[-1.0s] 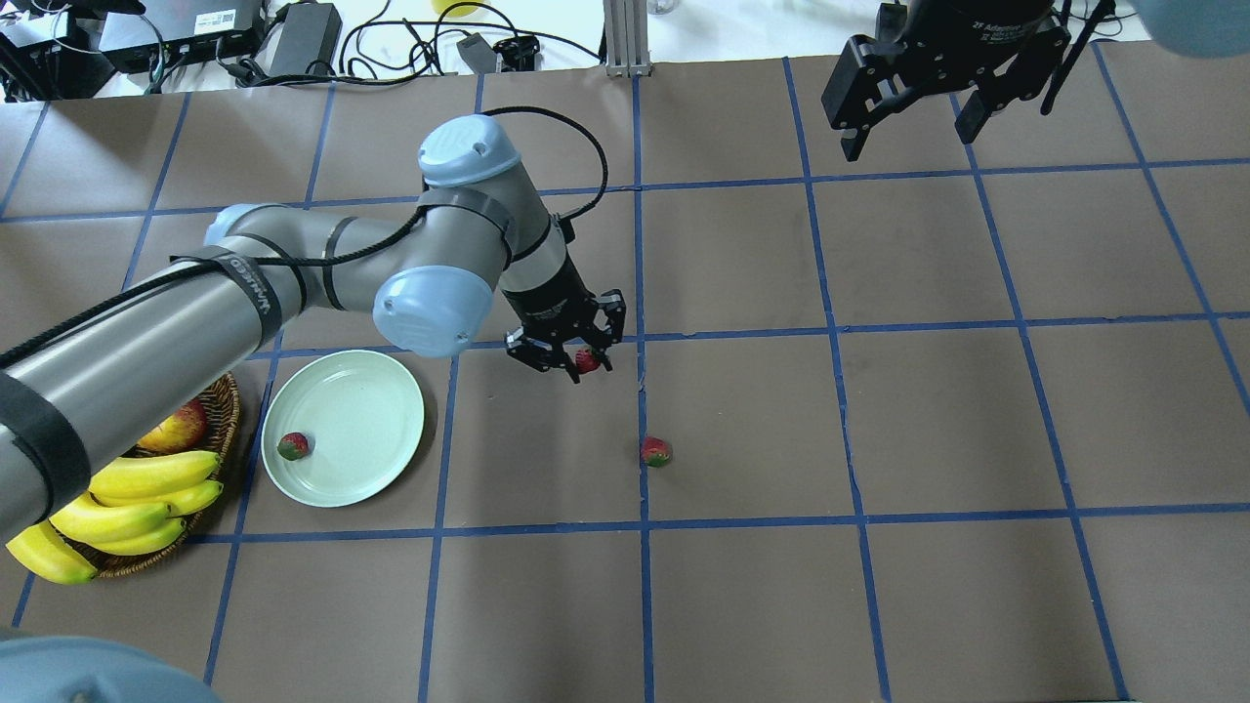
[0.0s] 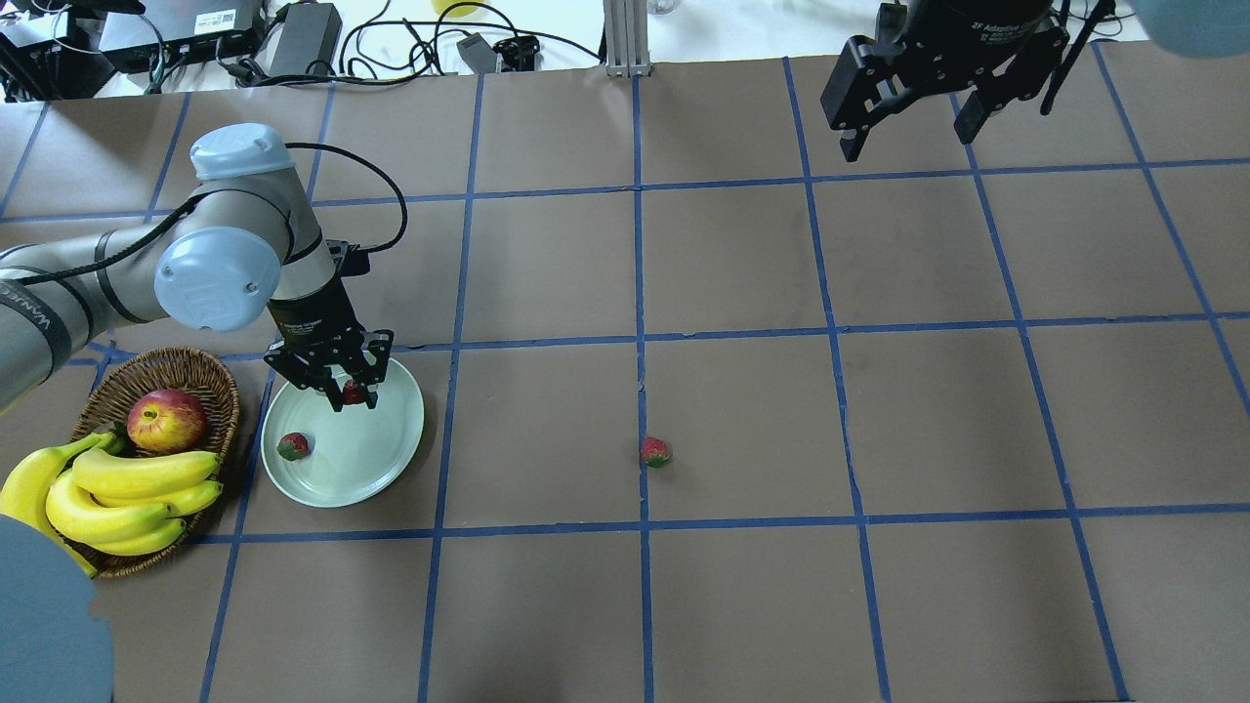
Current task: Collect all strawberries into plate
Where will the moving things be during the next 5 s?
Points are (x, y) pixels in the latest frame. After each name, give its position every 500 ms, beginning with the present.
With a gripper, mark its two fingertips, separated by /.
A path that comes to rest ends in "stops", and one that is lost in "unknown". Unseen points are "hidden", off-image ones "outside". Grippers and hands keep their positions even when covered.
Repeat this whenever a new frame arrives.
red strawberry: (353, 392) (327, 395) (308, 403) (305, 406) hidden hidden hidden (305, 406) stops
red strawberry: (656, 451) (656, 451) (656, 451) (656, 451) (656, 451) (657, 451) (655, 435) (605, 394) (477, 343) (381, 380) (374, 390)
robot's left gripper: (344, 405)/(372, 402) (319, 405)/(368, 401) (381, 387)/(455, 377) (532, 412)/(604, 390) (612, 448)/(676, 418) (631, 468)/(689, 441) (652, 463)/(675, 453) (617, 396)/(641, 385) (466, 356)/(492, 350) (369, 396)/(394, 394) (340, 409)/(374, 407)

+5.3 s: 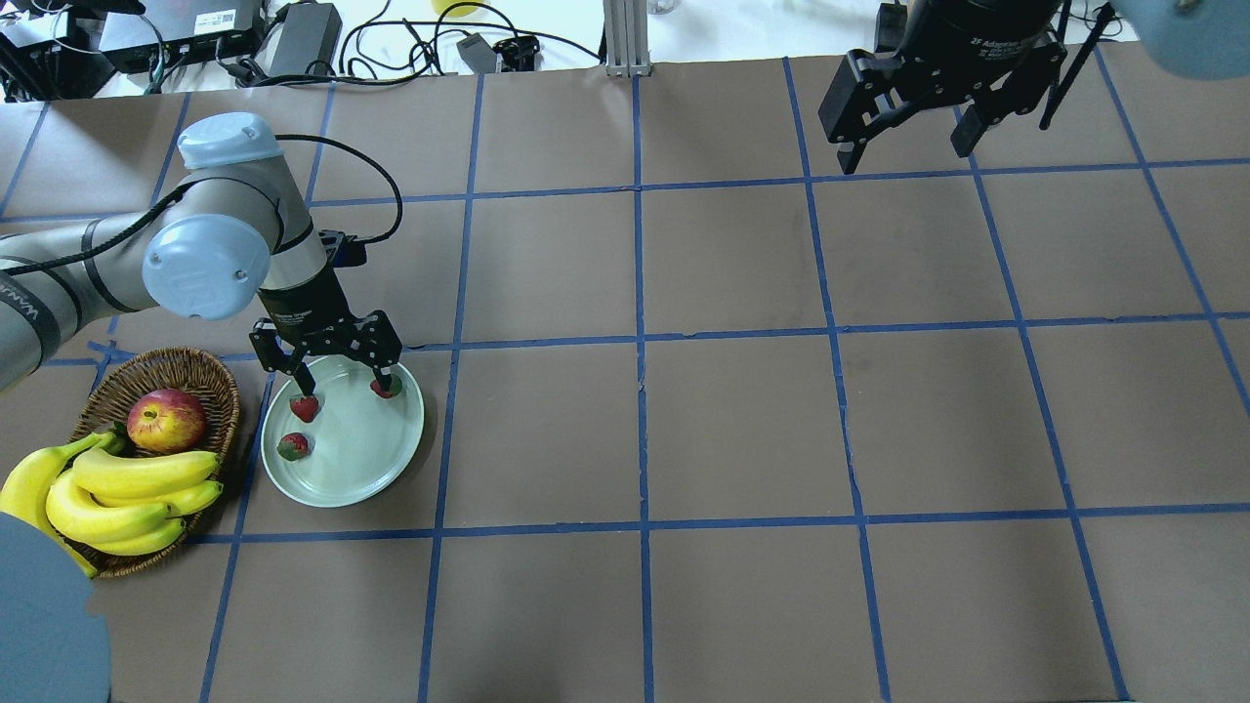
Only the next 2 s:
robot's left gripper: (316, 392)/(383, 387) (293, 290)/(369, 288) (303, 202)/(391, 209) (281, 208)/(379, 217) (291, 225)/(391, 226)

